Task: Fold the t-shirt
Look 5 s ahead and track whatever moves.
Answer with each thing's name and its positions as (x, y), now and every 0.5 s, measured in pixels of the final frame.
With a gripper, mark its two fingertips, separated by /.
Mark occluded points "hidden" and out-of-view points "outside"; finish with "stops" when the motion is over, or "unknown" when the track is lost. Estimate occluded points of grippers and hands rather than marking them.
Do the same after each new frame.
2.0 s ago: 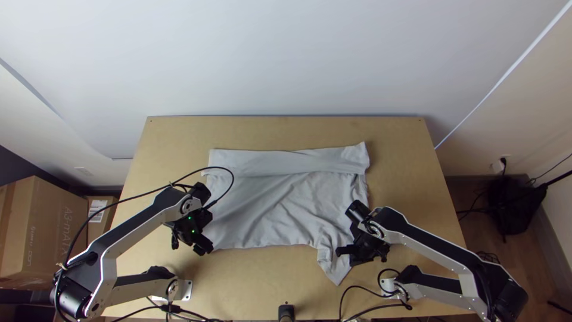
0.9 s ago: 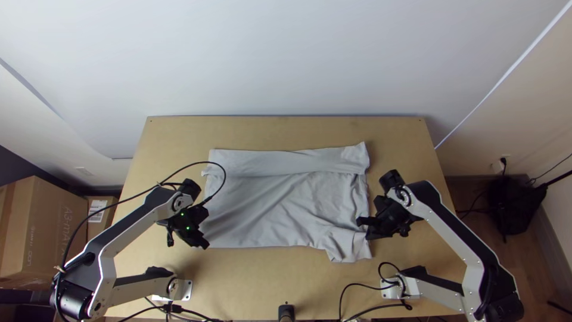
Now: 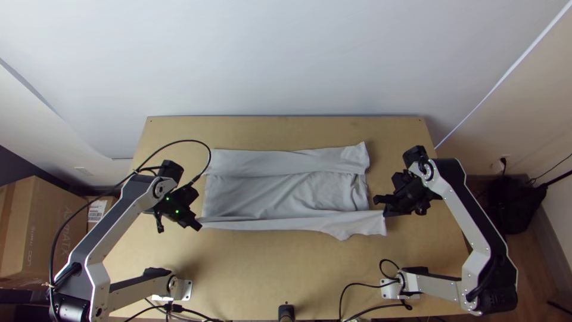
light grey t-shirt: (289, 190) (289, 181) (289, 175) (289, 173) (289, 172) (289, 172) (290, 172) (290, 172) (290, 172) (291, 172) (279, 173)
robot's left gripper: (193, 224)/(195, 226) (200, 189)/(202, 191) (203, 160)/(206, 161) (207, 160)/(207, 160) (207, 159)/(207, 159) (202, 163)/(220, 168) (194, 156)/(211, 156) (197, 166)/(213, 163) (204, 173)/(217, 168) (229, 171)/(243, 169) (215, 177)/(228, 172)
robot's right gripper: (371, 214)/(395, 216) (365, 183)/(389, 186) (358, 163)/(380, 166) (354, 149)/(375, 153) (351, 147)/(371, 152) (349, 148)/(369, 153) (356, 151)/(377, 157) (359, 129)/(375, 142) (367, 124)/(372, 142) (366, 125)/(371, 142) (366, 130)/(371, 147)

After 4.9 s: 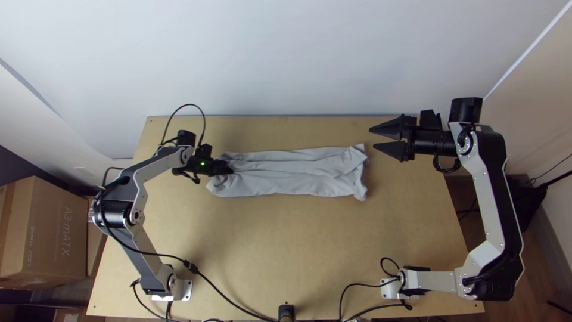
light grey t-shirt: (289, 173) (241, 176) (248, 173) (261, 168) (276, 169) (282, 172) stops
robot's left gripper: (224, 175)/(237, 172) (177, 182)/(190, 174) (189, 161)/(205, 158) (224, 148)/(243, 149) (256, 151)/(276, 156) (278, 155)/(297, 165) (292, 155)/(312, 167) (259, 123)/(284, 135) (207, 111)/(235, 117) (192, 110)/(220, 114) (191, 108)/(220, 112)
robot's right gripper: (366, 128)/(371, 145) (364, 132)/(370, 149) (365, 132)/(370, 149) (371, 136)/(375, 153) (371, 146)/(376, 163) (373, 153)/(378, 169) (359, 168)/(366, 181) (315, 171)/(331, 178) (266, 168)/(285, 169) (273, 174)/(295, 174) (308, 177)/(331, 179)

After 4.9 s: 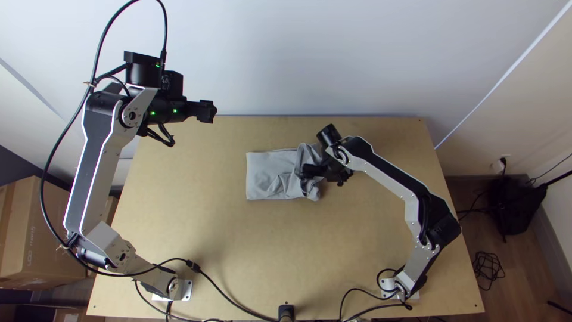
robot's left gripper: (191, 108)/(220, 112) (189, 108)/(218, 111) (178, 107)/(207, 108) (173, 107)/(202, 107) (175, 107)/(204, 107) (175, 106)/(204, 107) (178, 107)/(207, 108) (171, 106)/(201, 107) (167, 106)/(197, 106) stops
robot's right gripper: (305, 179)/(328, 180) (289, 154)/(312, 153) (273, 158)/(295, 153) (299, 160)/(319, 152) (327, 156)/(350, 151) (327, 151)/(349, 160) (304, 176)/(328, 182) (295, 191)/(319, 195) (289, 198)/(313, 200) (298, 179)/(322, 183) (322, 201)/(346, 205)

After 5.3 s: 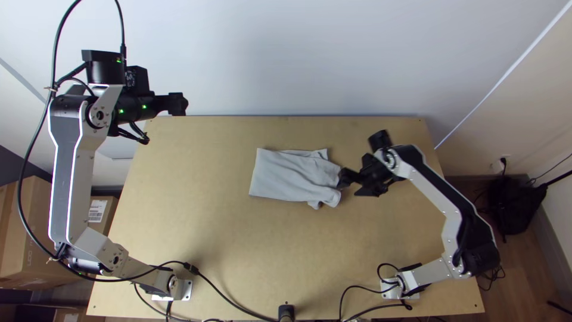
light grey t-shirt: (295, 177) (295, 177) (295, 177) (305, 168) (328, 157) (382, 149) (400, 148) stops
robot's left gripper: (162, 104)/(192, 104) (158, 104)/(188, 103) (152, 101)/(182, 99) (146, 99)/(177, 97) (143, 99)/(174, 96) (147, 99)/(178, 96) (138, 97)/(171, 95) (104, 80)/(141, 77) (48, 130)/(94, 127) (83, 191)/(124, 188) (128, 188)/(160, 185)
robot's right gripper: (334, 188)/(355, 195) (332, 168)/(346, 177) (314, 165)/(328, 172) (301, 161)/(315, 168) (348, 143)/(360, 156) (412, 141)/(420, 158) (462, 115)/(471, 134) (541, 49)/(564, 67) outside (483, 193)/(520, 192) (424, 185)/(455, 183)

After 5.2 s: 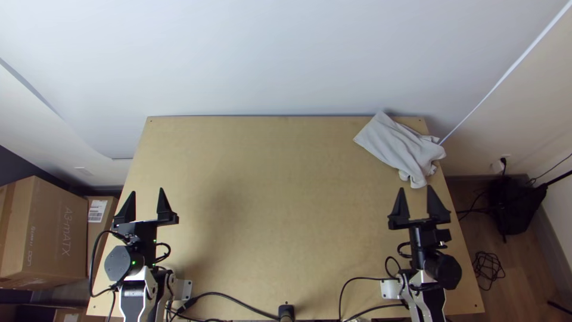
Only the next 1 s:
robot's right gripper: (400, 186)/(429, 184) (379, 196)/(404, 194) (379, 196)/(404, 194)

